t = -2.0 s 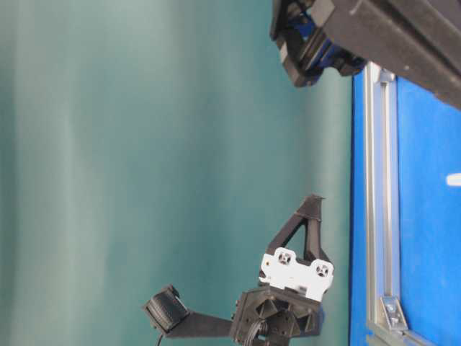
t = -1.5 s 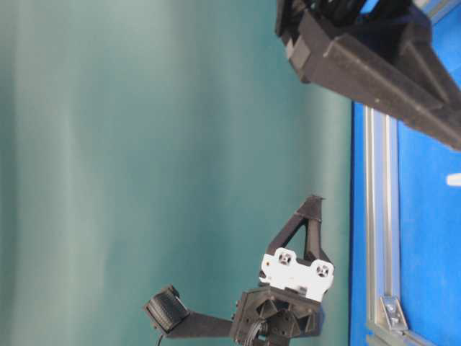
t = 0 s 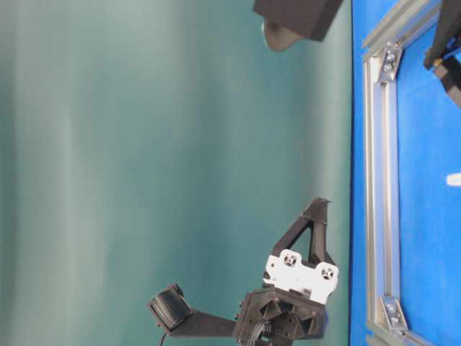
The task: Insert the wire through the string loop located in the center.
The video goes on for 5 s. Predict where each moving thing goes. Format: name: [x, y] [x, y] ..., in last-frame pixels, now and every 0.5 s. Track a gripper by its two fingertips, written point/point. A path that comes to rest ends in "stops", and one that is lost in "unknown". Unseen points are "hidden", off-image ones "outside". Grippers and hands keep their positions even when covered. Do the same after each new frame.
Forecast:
right gripper: outside outside outside [460, 120]/[460, 116] [460, 121]/[460, 117] [460, 121]/[460, 117] [460, 85]/[460, 81] outside [460, 55]/[460, 50] [451, 64]/[457, 60] [449, 66]/[455, 61]

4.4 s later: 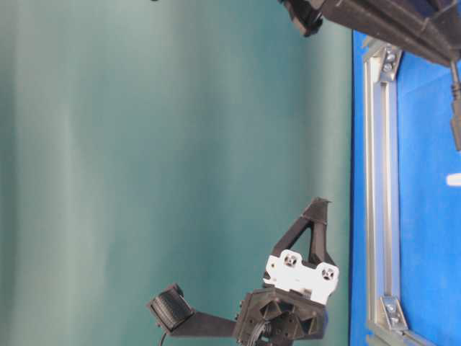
black wire with USB plug: [457, 110] [455, 112] [455, 112] [455, 112] [455, 114] [456, 120] hidden hidden hidden hidden hidden
left gripper: [320, 198]/[324, 200] [320, 198]/[324, 200] [320, 198]/[324, 200] [320, 198]/[324, 200] [320, 198]/[324, 200] [320, 198]/[324, 200] [320, 198]/[324, 200] [321, 197]/[326, 199] [328, 193]/[332, 195] [342, 192]/[348, 193] [388, 206]/[397, 209]
right gripper: [451, 64]/[457, 60] [449, 66]/[455, 61] [449, 66]/[455, 61] [449, 66]/[455, 61] [449, 67]/[455, 63] [452, 89]/[457, 84] [460, 148]/[460, 144] [460, 167]/[460, 163] stops

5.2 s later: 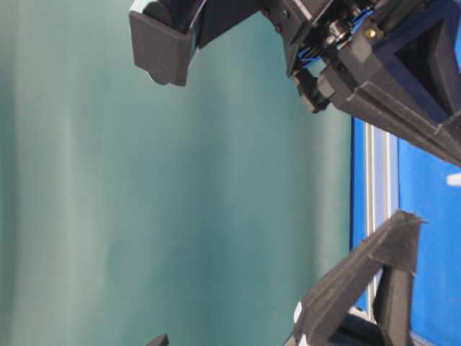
left gripper: [406, 213]/[416, 216] [410, 214]/[421, 218] [413, 212]/[448, 231] [426, 211]/[459, 232] [460, 209]/[460, 232] [460, 208]/[460, 231] [460, 208]/[460, 231] [460, 207]/[460, 228] [460, 207]/[460, 216] [460, 206]/[460, 211] [460, 208]/[460, 212]
right gripper: [460, 168]/[460, 164] [460, 168]/[460, 164] [460, 168]/[460, 164] [460, 168]/[460, 164] [460, 168]/[460, 164] [460, 168]/[460, 164] [460, 168]/[460, 164] [460, 168]/[460, 163] [460, 167]/[460, 162] [457, 165]/[460, 156] [440, 169]/[460, 139]

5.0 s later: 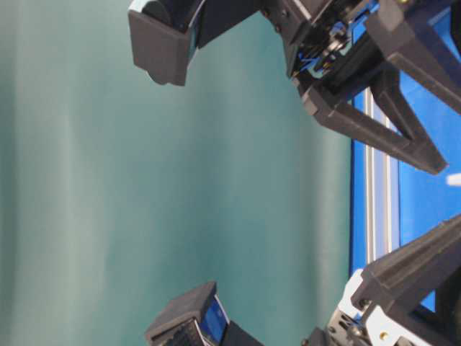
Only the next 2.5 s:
left gripper: [460, 208]/[460, 212] [460, 248]/[460, 253] outside outside outside outside

